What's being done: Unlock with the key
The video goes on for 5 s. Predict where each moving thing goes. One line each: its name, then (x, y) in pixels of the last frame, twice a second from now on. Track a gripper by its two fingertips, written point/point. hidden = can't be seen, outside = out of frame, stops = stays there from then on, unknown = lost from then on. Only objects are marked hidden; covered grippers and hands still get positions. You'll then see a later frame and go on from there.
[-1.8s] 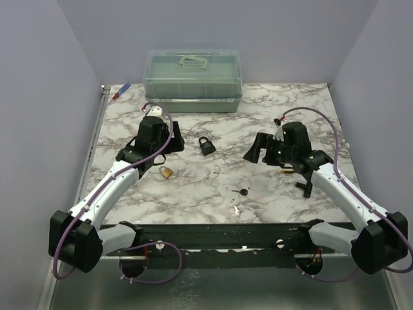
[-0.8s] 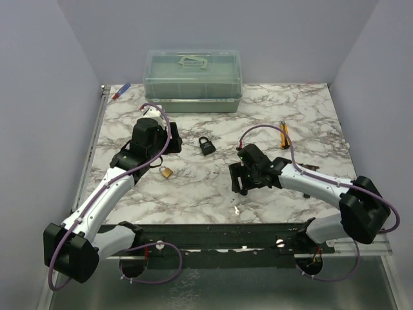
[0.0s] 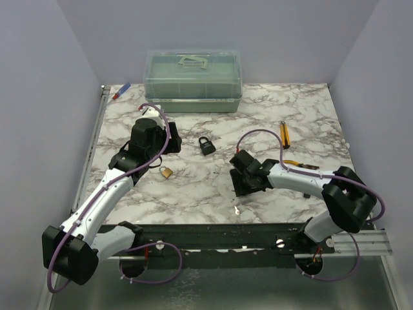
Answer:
black-headed key: (241, 192) (240, 192) (238, 190) (234, 183) (231, 175) (229, 171) (229, 167) (230, 167) hidden (226, 158) (223, 155)
robot's left gripper: (162, 140)/(180, 139) (162, 139)/(180, 139) (162, 139)/(180, 139) (171, 140)/(188, 142) (184, 147)/(198, 146) (206, 156)/(214, 154) (219, 159)/(225, 157) (226, 160)/(227, 159) (228, 159)/(228, 159) (223, 147)/(223, 147) (219, 141)/(219, 141)
robot's right gripper: (237, 193)/(250, 190) (239, 192)/(248, 190) (238, 191)/(244, 190) (237, 188)/(242, 187) (232, 178)/(237, 177) (230, 172)/(235, 172) (231, 170)/(236, 169) (231, 168)/(236, 168) (227, 163)/(244, 162) (225, 164)/(236, 159) (227, 157)/(232, 154)

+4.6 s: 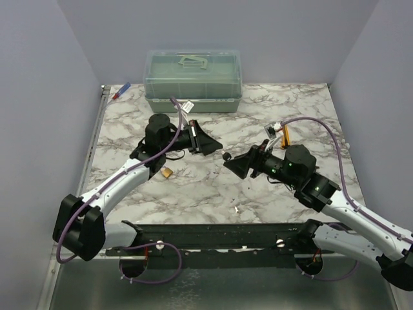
black-headed key: (226, 156) (223, 155) (221, 155) (221, 154) (221, 154) (221, 154) (230, 150) (245, 153) (258, 157) (264, 159) (269, 161)
robot's left gripper: (222, 145)/(222, 145) (219, 142)/(219, 142) (219, 143)/(219, 143) (219, 142)/(219, 142) (219, 142)/(219, 142) (218, 142)/(219, 141) (211, 144)/(219, 140) (196, 142)/(210, 135) (194, 146)/(212, 138) (197, 150)/(214, 143) (200, 151)/(215, 146)
robot's right gripper: (225, 162)/(234, 158) (226, 157)/(231, 153) (224, 156)/(226, 153) (221, 157)/(223, 155) (222, 156)/(223, 155) (222, 155)/(222, 155) (231, 152)/(231, 152) (251, 158)/(251, 158) (258, 159)/(258, 159) (267, 162)/(267, 162) (270, 163)/(270, 163)

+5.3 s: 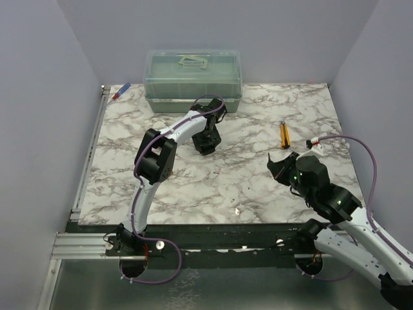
black-headed key: (270, 162) (267, 162) (258, 162) (246, 165) (235, 169) (228, 171) stops
black padlock: (206, 147) (206, 152) (210, 155) (213, 157) (214, 158) (215, 158) (216, 160) stops
robot's left gripper: (201, 151)/(213, 147) (202, 154)/(214, 149) (206, 161)/(218, 155) (211, 162)/(221, 155) (212, 162)/(222, 153) (214, 161)/(223, 152) (215, 164)/(224, 155) (216, 165)/(225, 157) stops
robot's right gripper: (271, 165)/(271, 165) (270, 165)/(270, 165) (260, 165)/(260, 165) (246, 168)/(247, 168) (235, 172)/(236, 172) (229, 176)/(230, 176) stops

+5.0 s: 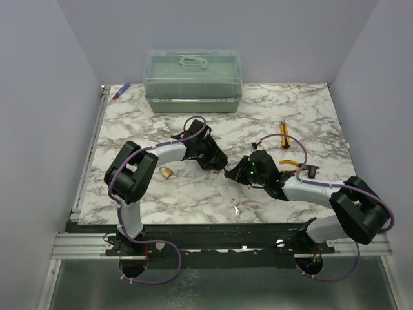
robot's right gripper: (227, 175)/(227, 175) (228, 173)/(228, 173) (228, 172)/(228, 172) (227, 171)/(227, 171) (227, 170)/(227, 170) (228, 169)/(228, 169) (229, 169)/(229, 169) (230, 168)/(230, 168) stops

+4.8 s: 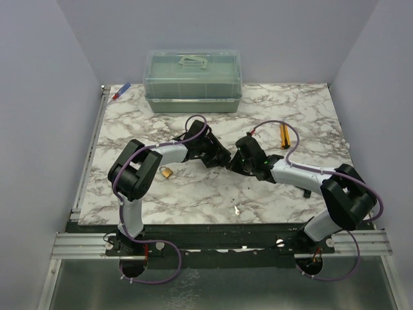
black-headed key: (228, 166) (228, 165) (228, 165) (228, 164) (228, 165) (229, 167) (229, 164) (228, 157) (230, 151) (231, 148) (232, 146)
black padlock: (221, 158) (221, 158) (221, 157) (221, 157) (222, 158) (223, 161) (223, 157) (224, 148) (227, 140) (228, 136) (229, 131)
robot's left gripper: (222, 163)/(230, 154) (222, 163)/(230, 154) (222, 163)/(230, 154) (222, 163)/(230, 154) (222, 162)/(230, 153) (223, 165)/(231, 156) (222, 161)/(231, 153) (221, 152)/(232, 146) (224, 144)/(236, 138) (224, 138)/(237, 135) (225, 134)/(239, 132)
robot's right gripper: (230, 166)/(230, 166) (229, 164)/(229, 165) (229, 164)/(229, 164) (228, 163)/(229, 163) (228, 163)/(228, 163) (230, 166)/(230, 166) (229, 163)/(230, 163) (229, 156)/(229, 156) (231, 149)/(231, 149) (231, 146)/(231, 146) (230, 143)/(230, 143)

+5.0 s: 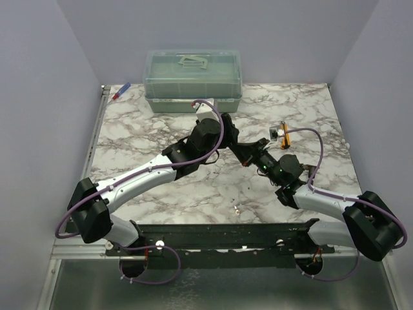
black padlock: (229, 131) (228, 127) (229, 124) (228, 122) (226, 120) (225, 118) (227, 119) (238, 129) (237, 139) (234, 150) (234, 156)
robot's left gripper: (225, 134)/(239, 132) (225, 131)/(238, 131) (228, 128)/(241, 129) (226, 128)/(239, 130) (225, 125)/(237, 130) (225, 125)/(236, 132) (225, 125)/(236, 129) (234, 135)/(246, 136) (232, 141)/(244, 142) (227, 151)/(239, 156) (228, 153)/(239, 159)
robot's right gripper: (230, 143)/(230, 143) (230, 141)/(230, 141) (231, 140)/(231, 140) (229, 140)/(229, 140) (227, 139)/(227, 138) (225, 141)/(225, 140) (224, 141)/(224, 141) (222, 150)/(228, 142) (233, 158)/(244, 148) (242, 142)/(252, 141) (237, 137)/(245, 141)

